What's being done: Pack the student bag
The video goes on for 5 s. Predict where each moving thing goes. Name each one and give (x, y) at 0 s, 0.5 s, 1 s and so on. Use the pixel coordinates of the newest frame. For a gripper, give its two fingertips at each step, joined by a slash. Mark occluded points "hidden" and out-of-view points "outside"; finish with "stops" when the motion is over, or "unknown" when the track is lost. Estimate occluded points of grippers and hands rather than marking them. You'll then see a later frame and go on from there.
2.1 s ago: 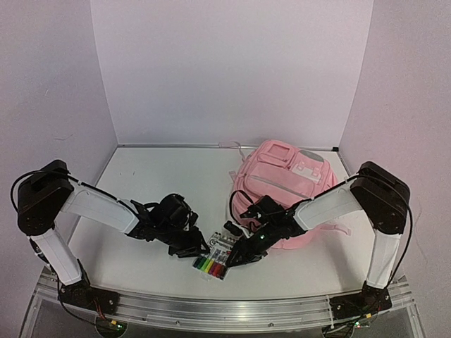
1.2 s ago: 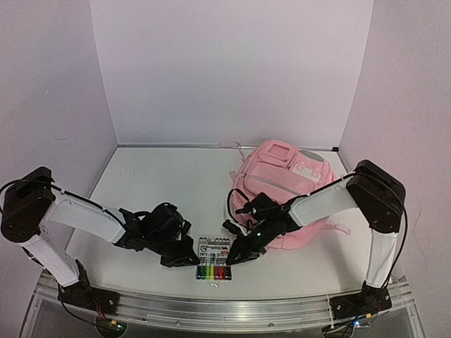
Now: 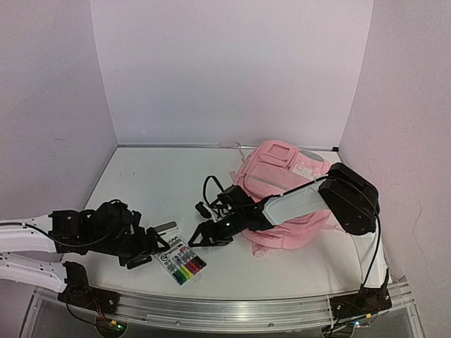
pack of colored markers: (180, 261) (180, 261) (192, 257) (201, 253) (226, 235) (239, 229) (242, 228) (243, 228) stops
robot's left gripper: (151, 258)/(168, 247) (153, 272)/(168, 261) (181, 267)/(188, 259) (184, 264)/(191, 257) (214, 242)/(222, 236) (228, 236)/(235, 230) (230, 235)/(236, 229) stops
robot's right gripper: (191, 245)/(202, 245) (185, 250)/(196, 250) (194, 244)/(198, 245) (198, 241)/(204, 243) (228, 224)/(235, 224) (235, 219)/(249, 217) (240, 221)/(252, 218) (243, 223)/(256, 220) (243, 224)/(257, 222) (245, 218)/(259, 216) (246, 223)/(258, 221)

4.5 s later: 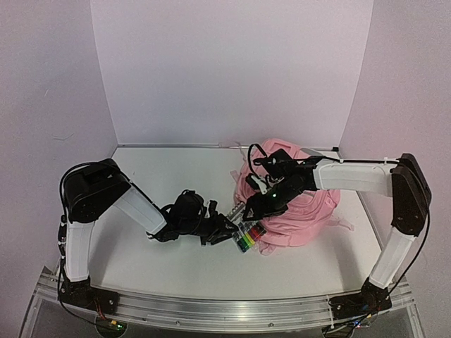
pack of colored markers: (245, 227) (246, 227) (247, 227) (242, 225) (238, 191) (237, 180) (234, 179) (225, 183) (224, 183) (227, 186) (242, 182)
robot's left gripper: (231, 235)/(237, 229) (232, 234)/(238, 229) (233, 234)/(238, 228) (225, 236)/(234, 228) (214, 211)/(227, 202) (225, 199)/(232, 193) (228, 191)/(229, 190) (220, 194)/(221, 192) (219, 194)/(220, 192) (219, 194)/(220, 193) (239, 193)/(241, 192)
robot's right gripper: (245, 218)/(259, 216) (246, 223)/(258, 221) (246, 223)/(259, 222) (247, 223)/(249, 223) (247, 178)/(248, 179) (245, 176)/(245, 177) (245, 178)/(247, 182) (270, 181)/(280, 174) (280, 202)/(286, 191) (280, 176)/(280, 176) (263, 162)/(264, 162)

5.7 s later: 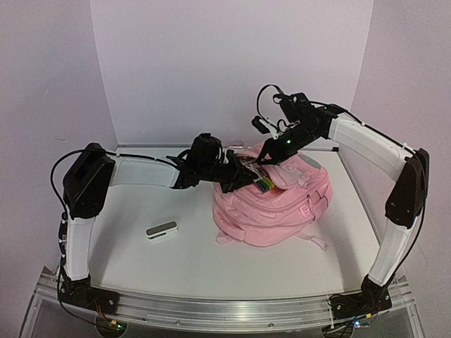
gray and white stapler: (162, 230) (162, 230) (162, 230) (162, 230) (162, 230) (163, 231) (172, 223) (214, 192) (250, 173) (252, 170) (255, 167)
robot's left gripper: (254, 179)/(255, 177) (251, 183)/(258, 175) (225, 192)/(246, 175) (166, 221)/(193, 223) (144, 224)/(164, 233) (155, 228)/(168, 236) (166, 232)/(172, 235) (219, 183)/(225, 180) (257, 174)/(261, 168) (255, 170)/(264, 157) (250, 174)/(256, 165)
robot's right gripper: (258, 162)/(258, 162) (259, 160)/(260, 160) (262, 159)/(262, 159) (262, 158)/(263, 158) (262, 159)/(263, 159) (262, 159)/(263, 159) (262, 159)/(263, 159) (262, 158)/(263, 158) (262, 154)/(262, 154) stops

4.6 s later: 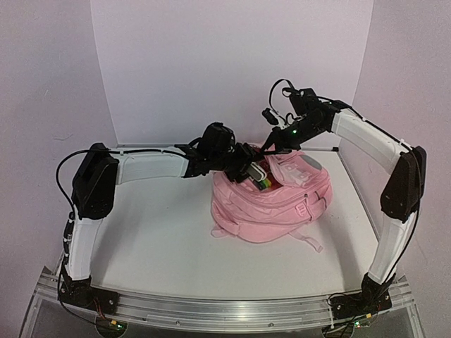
pack of colored markers: (252, 173) (252, 173) (253, 172) (253, 176) (259, 185) (277, 195) (287, 199) stops
pink backpack: (271, 194) (271, 194) (271, 194) (271, 194) (274, 195) (283, 196) (288, 196) stops
robot's left gripper: (252, 172)/(262, 158) (253, 171)/(257, 165) (258, 169)/(266, 159) (227, 174)/(243, 160) (202, 168)/(224, 153) (224, 170)/(238, 163) (234, 165)/(242, 172) (249, 178)/(252, 190) (252, 177)/(254, 188) (254, 181)/(256, 188) (251, 195)/(251, 196)
robot's right gripper: (262, 152)/(262, 152) (261, 153)/(261, 153) (263, 151)/(263, 151) (258, 160)/(259, 160) (260, 181)/(261, 180) (287, 193)/(287, 193) (296, 198)/(297, 197) stops

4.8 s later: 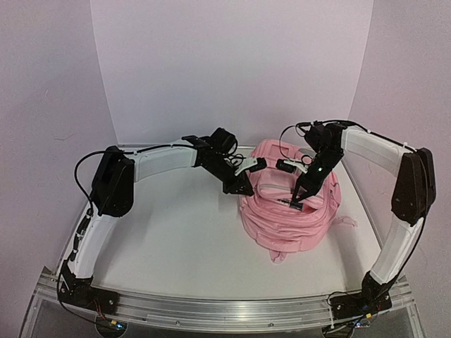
pack of colored markers: (288, 201) (288, 200) (289, 200) (288, 198) (281, 199) (272, 204) hidden hidden hidden hidden hidden
pink backpack: (289, 196) (289, 197) (290, 198) (289, 198) (284, 199) (276, 202) (272, 202) (268, 199) (261, 195) (252, 191) (248, 192)
robot's left gripper: (252, 192)/(252, 195) (251, 202)/(251, 202) (256, 208)/(256, 209) (253, 204)/(254, 204) (242, 197)/(242, 197) (242, 212)/(243, 212) (229, 210)/(229, 211) (262, 224)/(263, 225) (228, 195)/(229, 196) (229, 201)/(230, 201) (254, 220)/(255, 220)
robot's right gripper: (295, 200)/(295, 200) (294, 201)/(295, 201) (293, 198)/(300, 194) (321, 182)/(335, 188) (301, 202)/(307, 213) (293, 207)/(296, 214) (287, 211)/(288, 213) (280, 207)/(281, 209) (266, 173)/(273, 188) (283, 183)/(294, 189) (276, 203)/(286, 208)

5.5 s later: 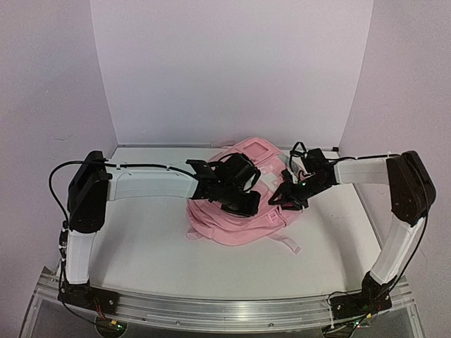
pink backpack: (245, 193) (244, 192) (243, 192) (246, 187) (257, 175) (267, 164) (269, 161) (269, 161) (269, 161) (268, 157) (266, 151)
robot's left gripper: (256, 212)/(257, 212) (246, 195)/(270, 198) (178, 167)/(204, 159) (182, 217)/(198, 212) (214, 214)/(215, 213) (247, 159)/(248, 158) (253, 155)/(254, 154) (253, 155)/(254, 155) (253, 156)/(254, 155) (254, 155)/(255, 154) (202, 109)/(222, 88)
robot's right gripper: (269, 203)/(276, 207) (266, 192)/(278, 199) (289, 180)/(303, 188) (287, 194)/(300, 200) (290, 185)/(304, 189) (296, 143)/(305, 124) (266, 174)/(269, 158) (257, 176)/(262, 161) (251, 177)/(256, 165) (256, 165)/(256, 165) (269, 108)/(269, 108)

